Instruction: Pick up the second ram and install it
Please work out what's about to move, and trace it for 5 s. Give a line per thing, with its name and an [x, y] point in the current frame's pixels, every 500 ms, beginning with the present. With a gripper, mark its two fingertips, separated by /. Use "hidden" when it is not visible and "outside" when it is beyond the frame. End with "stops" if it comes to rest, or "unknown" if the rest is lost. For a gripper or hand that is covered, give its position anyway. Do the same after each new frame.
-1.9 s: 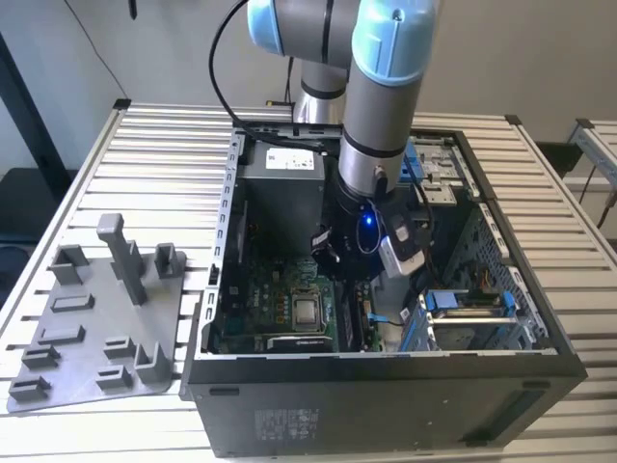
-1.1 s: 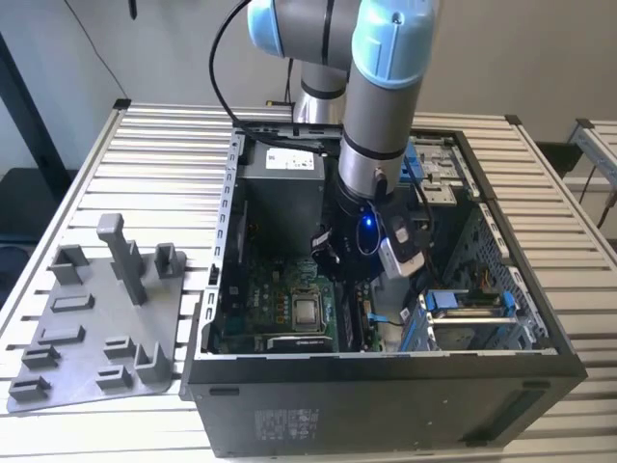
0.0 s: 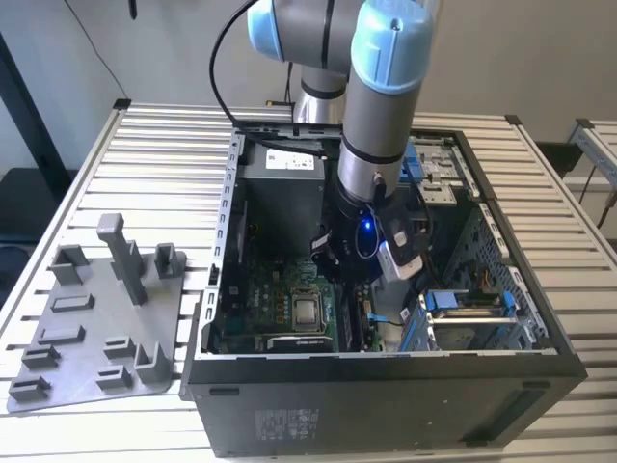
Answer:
robot gripper: [345, 297]/[352, 299] [345, 298]/[352, 300] [345, 298]/[352, 300] [345, 299]/[352, 301] [345, 300]/[352, 302] [345, 301]/[352, 303] [345, 301]/[352, 303] [346, 291]/[353, 293] [347, 281]/[354, 283] stops

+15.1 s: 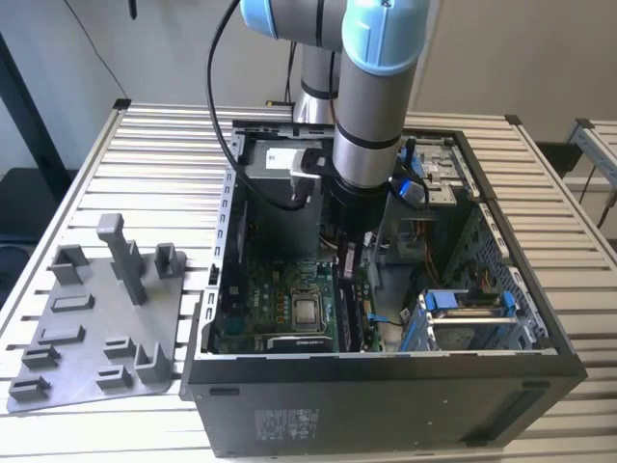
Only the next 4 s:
robot gripper: [345, 291]/[346, 286] [346, 292]/[347, 286] [347, 292]/[347, 287] [350, 293]/[350, 287] [351, 296]/[351, 290] [352, 300]/[352, 294] [352, 295]/[352, 290] [354, 286]/[354, 280] [356, 272]/[356, 266]

